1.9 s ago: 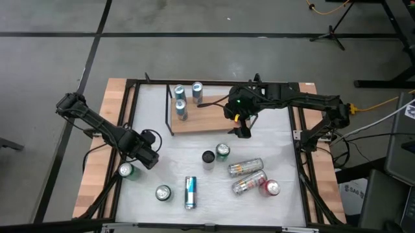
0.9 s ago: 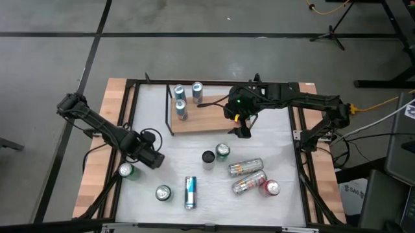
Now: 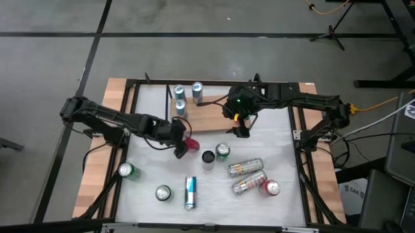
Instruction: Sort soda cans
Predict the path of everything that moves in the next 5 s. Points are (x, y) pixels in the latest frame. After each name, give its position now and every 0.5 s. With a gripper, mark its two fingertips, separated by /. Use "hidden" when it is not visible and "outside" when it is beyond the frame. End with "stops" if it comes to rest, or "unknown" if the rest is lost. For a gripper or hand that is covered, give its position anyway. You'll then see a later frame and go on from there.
dark red soda can: (191, 144) (191, 147) (192, 146) (193, 146) (193, 146) (191, 148) (180, 150) (177, 150) stops
robot's left gripper: (181, 137)/(187, 146) (183, 138)/(188, 148) (184, 138)/(189, 149) (183, 139)/(189, 149) (183, 139)/(188, 150) (181, 140)/(186, 150) (172, 142)/(177, 152) (171, 142)/(176, 153) (171, 141)/(177, 153) (171, 141)/(178, 153) (170, 137)/(176, 149)
robot's right gripper: (226, 132)/(223, 114) (220, 131)/(218, 112) (219, 131)/(217, 112) (219, 131)/(217, 112) (219, 131)/(217, 112) (219, 131)/(217, 112) (219, 131)/(217, 112) (219, 131)/(217, 112) (219, 131)/(217, 112) (218, 130)/(215, 112) (211, 135)/(207, 117)

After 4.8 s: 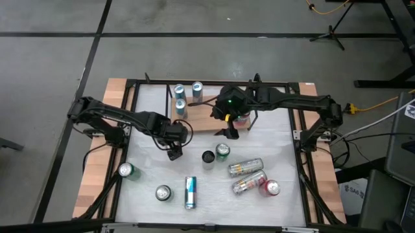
robot's left gripper: (171, 138)/(177, 151) (163, 143)/(168, 155) (158, 146)/(164, 159) (154, 144)/(163, 155) (157, 139)/(166, 149) (160, 134)/(170, 143) (154, 143)/(163, 153) (159, 143)/(169, 152) (160, 136)/(170, 144) (156, 136)/(166, 145) (158, 142)/(168, 150)
robot's right gripper: (214, 134)/(211, 117) (204, 140)/(200, 123) (189, 144)/(187, 126) (182, 139)/(183, 122) (180, 143)/(181, 126) (180, 153)/(180, 136) (182, 150)/(181, 132) (182, 142)/(182, 124) (181, 148)/(180, 131) (181, 149)/(180, 131) (182, 143)/(181, 126)

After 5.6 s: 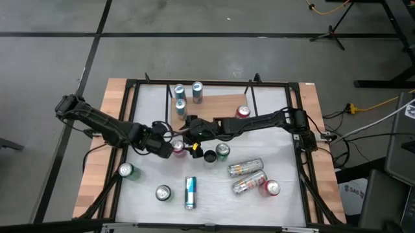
dark red soda can: (179, 149) (179, 149) (179, 149) (178, 149) (178, 149) (178, 149) (178, 148) (180, 146) (193, 126) (221, 86) (231, 89)
robot's right gripper: (182, 148)/(180, 130) (177, 152)/(175, 134) (178, 153)/(177, 136) (177, 153)/(177, 136) (177, 153)/(177, 136) (177, 153)/(177, 137) (176, 152)/(176, 140) (178, 150)/(178, 138) (188, 133)/(188, 120) (219, 88)/(223, 76) (228, 89)/(231, 79)

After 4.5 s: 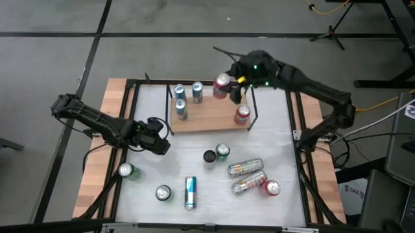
dark red soda can: (221, 86) (231, 89) (230, 94) (231, 98) (232, 99) (232, 98) (232, 98) (233, 97) (235, 97) stops
robot's right gripper: (219, 88)/(223, 76) (228, 89)/(231, 79) (228, 95)/(231, 85) (229, 99)/(232, 89) (230, 97)/(234, 86) (229, 96)/(233, 85) (226, 89)/(230, 78) (226, 91)/(232, 79) (230, 91)/(237, 79) (230, 88)/(237, 76) (234, 79)/(241, 67)

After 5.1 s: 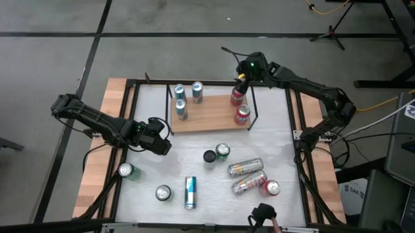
dark red soda can: (237, 96) (237, 98) (237, 101) (238, 103) (239, 104) stops
robot's right gripper: (235, 79)/(242, 67) (236, 84)/(242, 72) (234, 89)/(239, 77) (234, 93)/(240, 81) (237, 95)/(243, 83) (236, 92)/(243, 80) (238, 101)/(244, 87) (255, 147)/(257, 132) (270, 185)/(268, 168) (275, 195)/(272, 178) (274, 195)/(272, 179)

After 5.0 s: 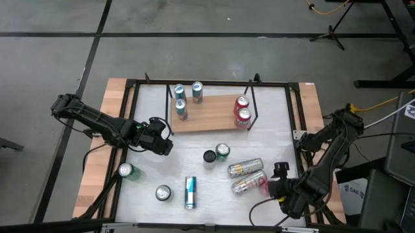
tall silver can with orange markings: (246, 168) (246, 168) (246, 168) (246, 168) (246, 168) (246, 168) (246, 168) (246, 167) (245, 165) (242, 158) (241, 156)
tall silver can with red markings: (250, 183) (250, 183) (250, 183) (250, 183) (250, 183) (250, 183) (250, 183) (249, 182) (247, 179) (243, 171) (242, 170)
robot's right gripper: (274, 195)/(272, 179) (273, 196)/(271, 179) (272, 196)/(270, 180) (271, 197)/(269, 181) (270, 199)/(268, 183) (268, 200)/(266, 183) (267, 199)/(265, 183) (267, 197)/(265, 183) (265, 194)/(264, 180) (260, 184)/(261, 170) (258, 176)/(260, 162)

